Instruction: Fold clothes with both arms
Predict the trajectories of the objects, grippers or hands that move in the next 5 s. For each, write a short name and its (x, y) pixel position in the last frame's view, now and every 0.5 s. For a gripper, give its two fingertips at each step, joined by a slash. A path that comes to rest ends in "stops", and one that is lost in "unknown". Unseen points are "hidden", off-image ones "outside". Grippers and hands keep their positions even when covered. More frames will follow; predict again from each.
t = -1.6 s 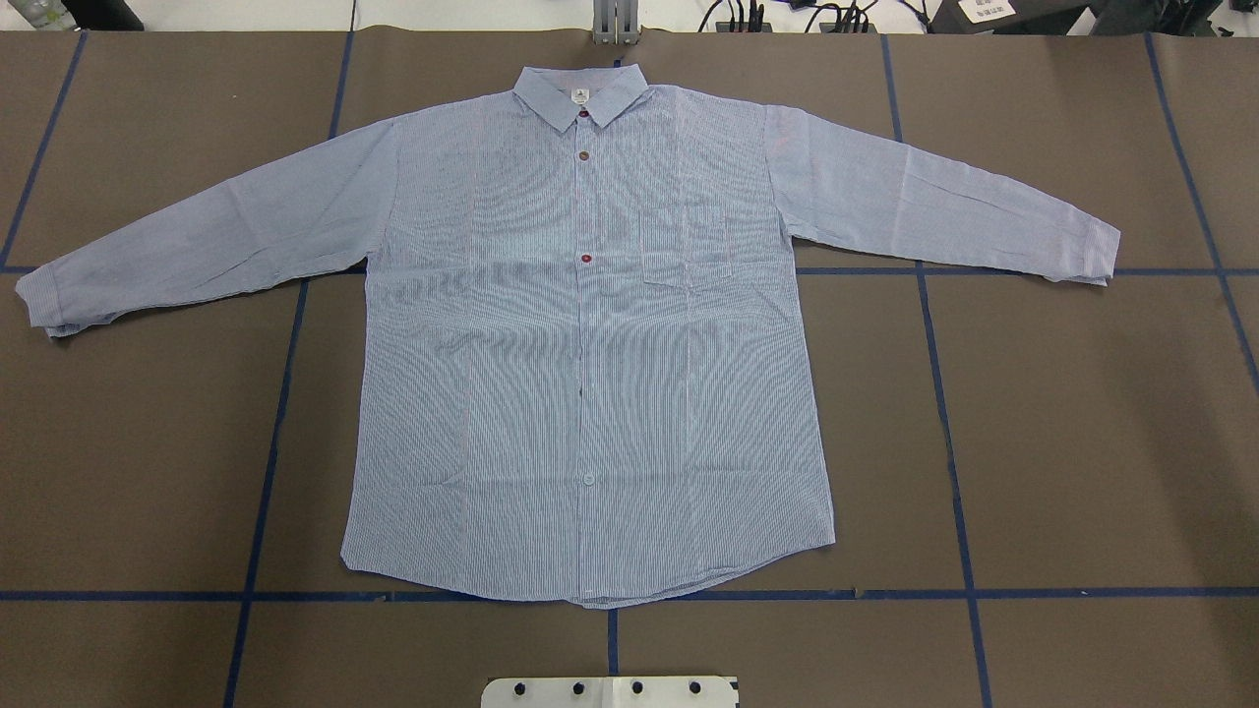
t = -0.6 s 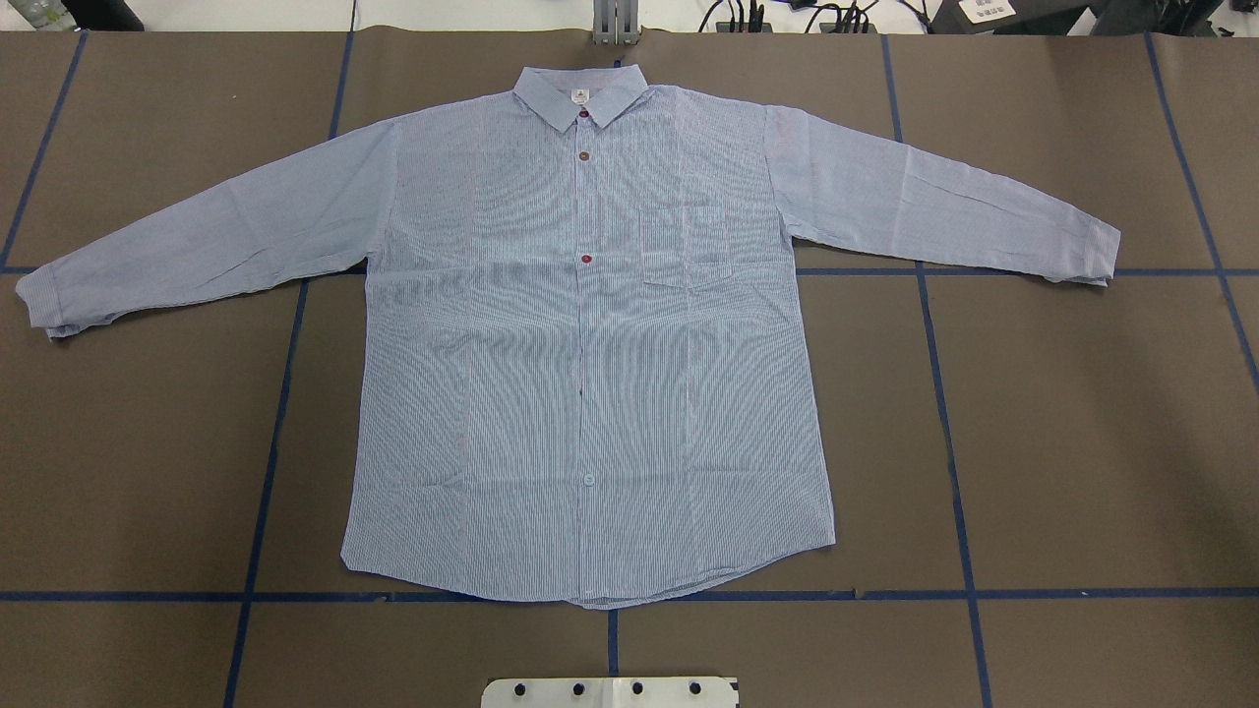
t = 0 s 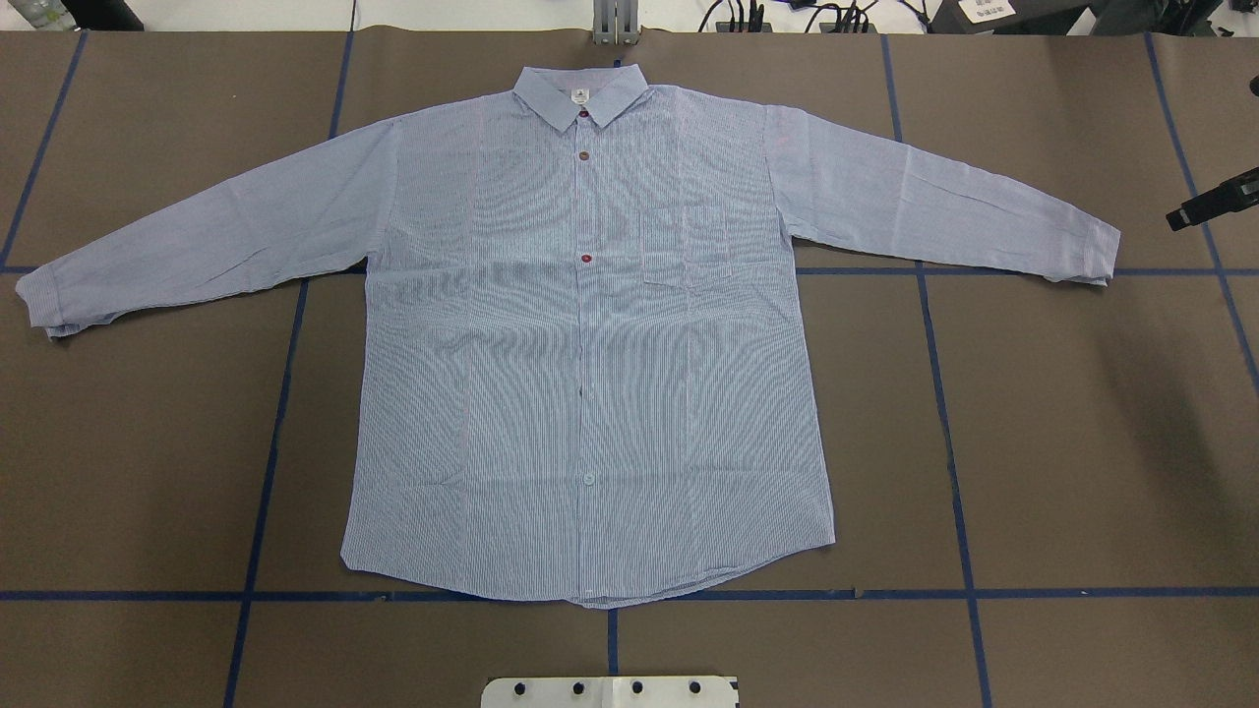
light blue striped shirt: (580, 326) (580, 326) (580, 326) (580, 326) (580, 326) (579, 327) (572, 327) (565, 328) (557, 329) (544, 335) (540, 337)
robot's right gripper: (1171, 223)/(1230, 199) (1108, 245)/(1160, 233) (1092, 270)/(1135, 263) (1087, 273)/(1122, 269) (1077, 274)/(1112, 271) (1075, 277)/(1106, 275) (1074, 270)/(1078, 270) (1011, 211)/(1014, 211) (841, 165)/(844, 165) (649, 160)/(652, 159) (562, 196)/(565, 195)

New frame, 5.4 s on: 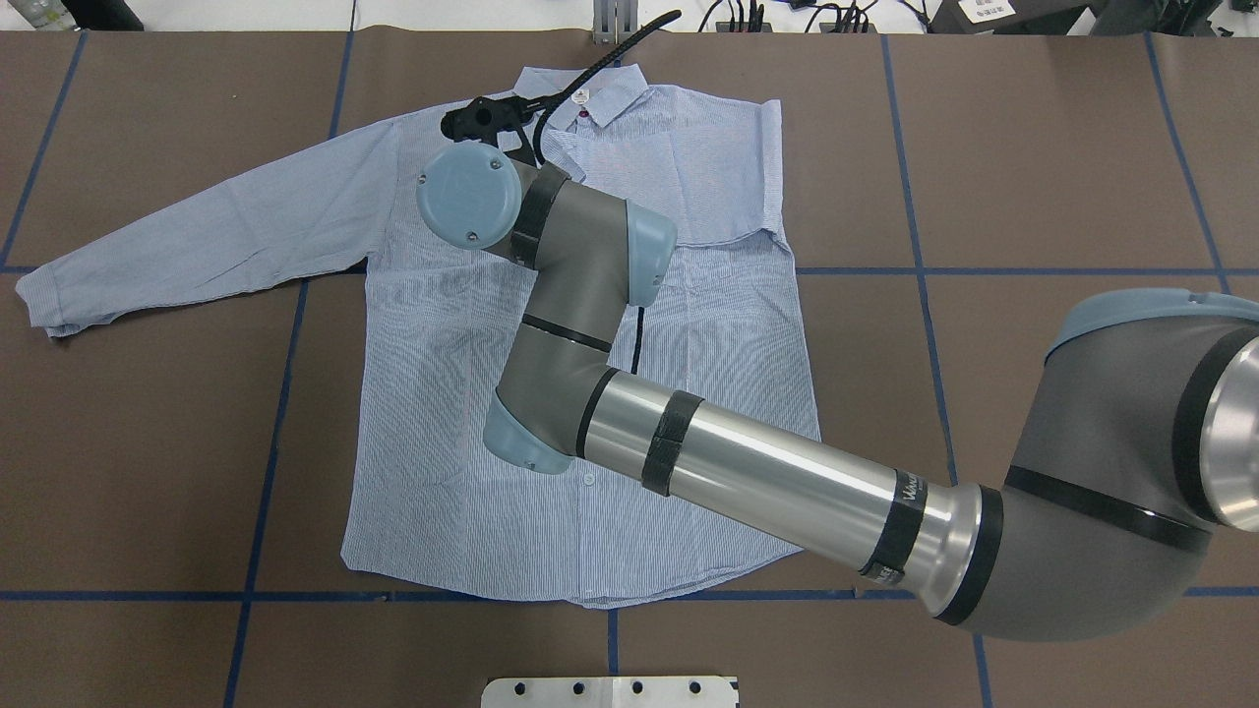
robot's left gripper: outside outside outside outside outside outside outside outside/(41, 301) (7, 318)/(61, 315) (19, 323)/(65, 319) (46, 327)/(66, 325)
robot's right gripper: (530, 219)/(534, 218) (466, 221)/(520, 207) (474, 199)/(544, 183) (563, 137)/(634, 124) (735, 113)/(806, 94) (938, 141)/(1007, 115) (967, 155)/(1036, 129) stops

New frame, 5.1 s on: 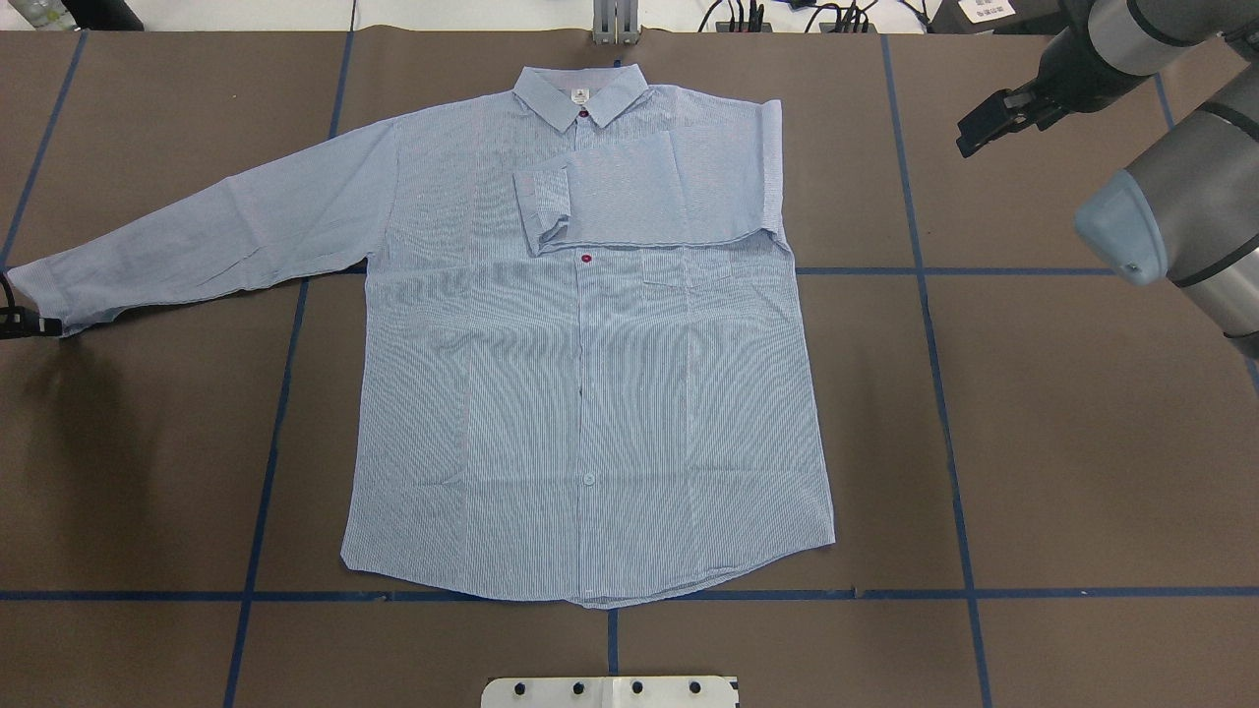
light blue striped shirt: (539, 338) (541, 338) (553, 338) (567, 341) (577, 344) (583, 346) stops
robot's left gripper: (53, 327)/(61, 326) (72, 320)/(73, 320) (146, 251)/(148, 250) (336, 191)/(338, 191) (502, 207)/(504, 207) (585, 197)/(587, 196) (639, 193)/(642, 192) (660, 184)/(663, 183) (649, 188)/(652, 187) (660, 251)/(662, 251) (698, 314)/(712, 311)

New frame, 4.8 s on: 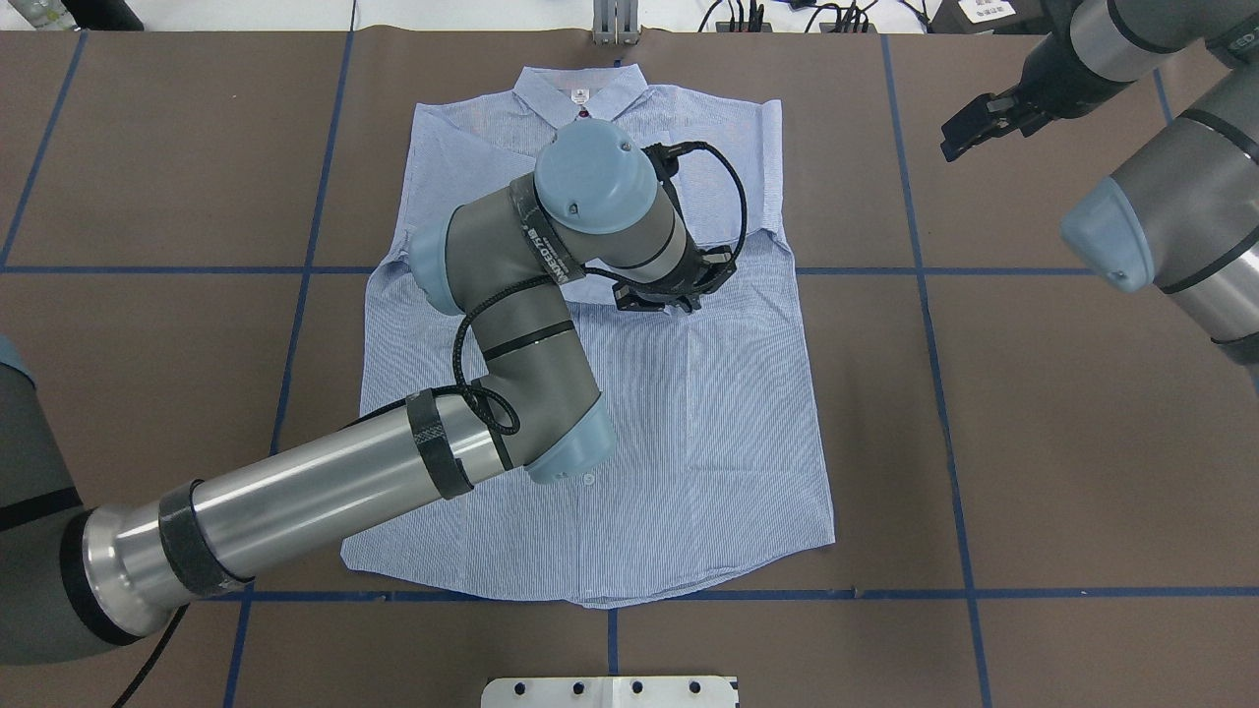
robot's left gripper: (691, 302)/(695, 301) (682, 325)/(745, 308) (583, 347)/(657, 340) (438, 388)/(514, 393) (348, 458)/(423, 464) (323, 523)/(395, 526) (328, 530)/(387, 532) (336, 537)/(382, 536) (333, 540)/(376, 539) (338, 545)/(376, 545) (347, 546)/(367, 546)
robot's right gripper: (946, 153)/(1017, 130) (917, 165)/(988, 145) (829, 252)/(907, 244) (801, 419)/(883, 417) (817, 510)/(898, 507) (827, 518)/(908, 515) stops

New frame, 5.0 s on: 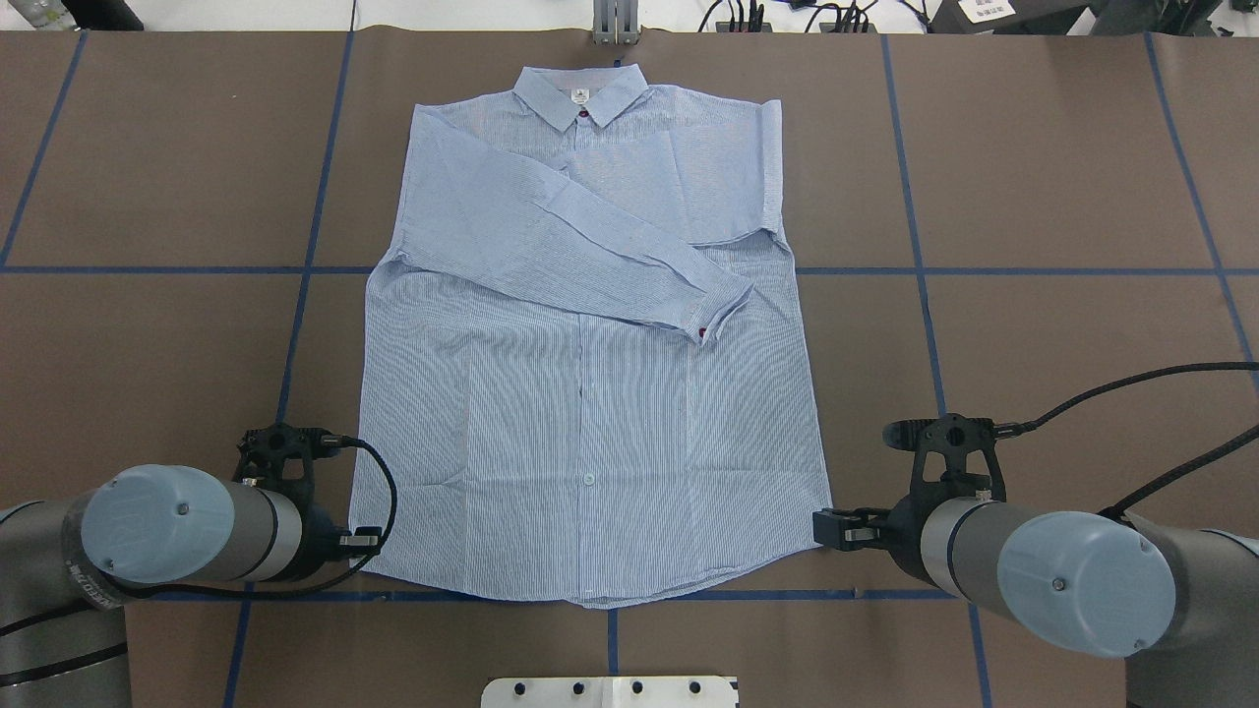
robot's right gripper: (827, 518)/(908, 515) (842, 521)/(921, 517) (847, 517)/(922, 521) (805, 517)/(873, 526) (812, 525)/(856, 531) (811, 538)/(851, 543) (814, 544)/(839, 546) (829, 541)/(839, 541) (823, 538)/(823, 538) (822, 533)/(824, 533) (811, 529)/(844, 530)

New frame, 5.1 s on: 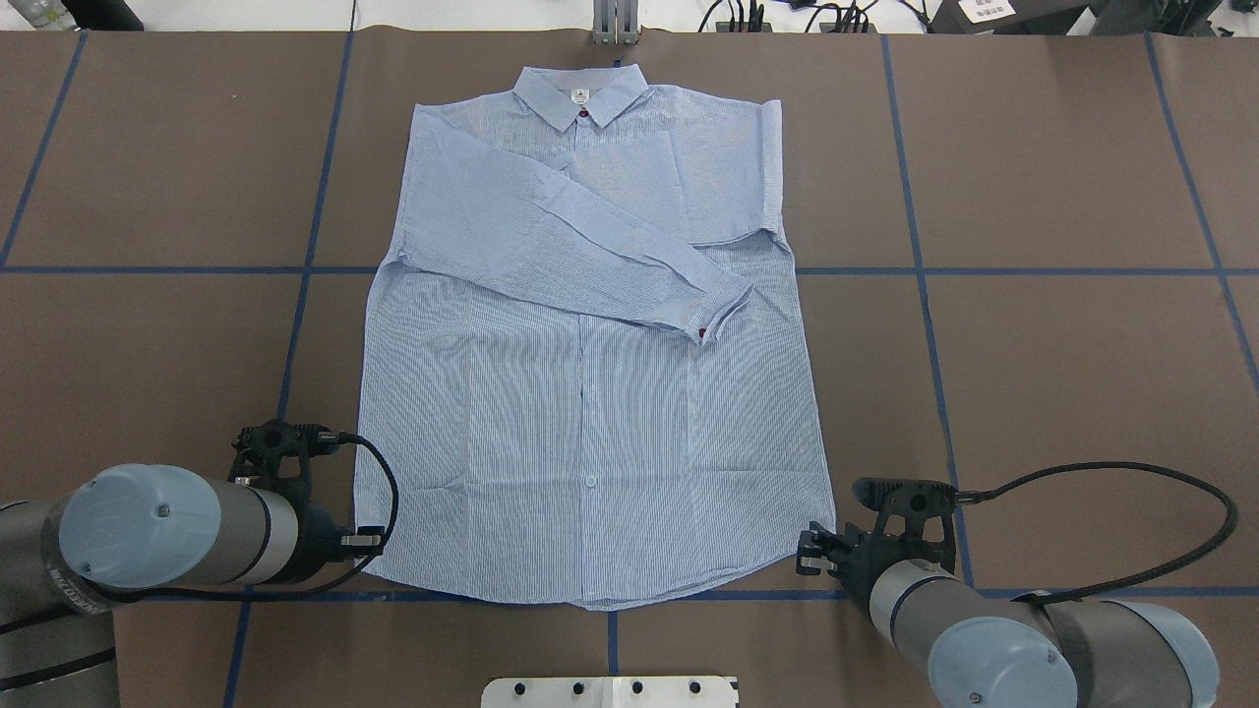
light blue striped shirt: (588, 350) (588, 350) (588, 350) (588, 350) (588, 350) (590, 351) (597, 377) (608, 445) (594, 424) (605, 346) (598, 326)
robot's left gripper: (363, 546)/(364, 546) (364, 546)/(364, 546) (364, 546)/(364, 546) (363, 546)/(364, 546) (363, 546)/(364, 546) (363, 546)/(364, 546) (364, 557)/(364, 557) (306, 641)/(307, 641) (339, 553)/(340, 553) (364, 329)/(364, 329) (360, 241)/(360, 241)
robot's right gripper: (812, 529)/(845, 530) (817, 530)/(845, 531) (820, 531)/(843, 531) (821, 532)/(840, 532) (820, 532)/(832, 533) (825, 531)/(826, 531) (842, 523)/(842, 524) (941, 563)/(942, 563) (871, 452)/(872, 452) (854, 281)/(855, 281) (828, 203)/(829, 203)

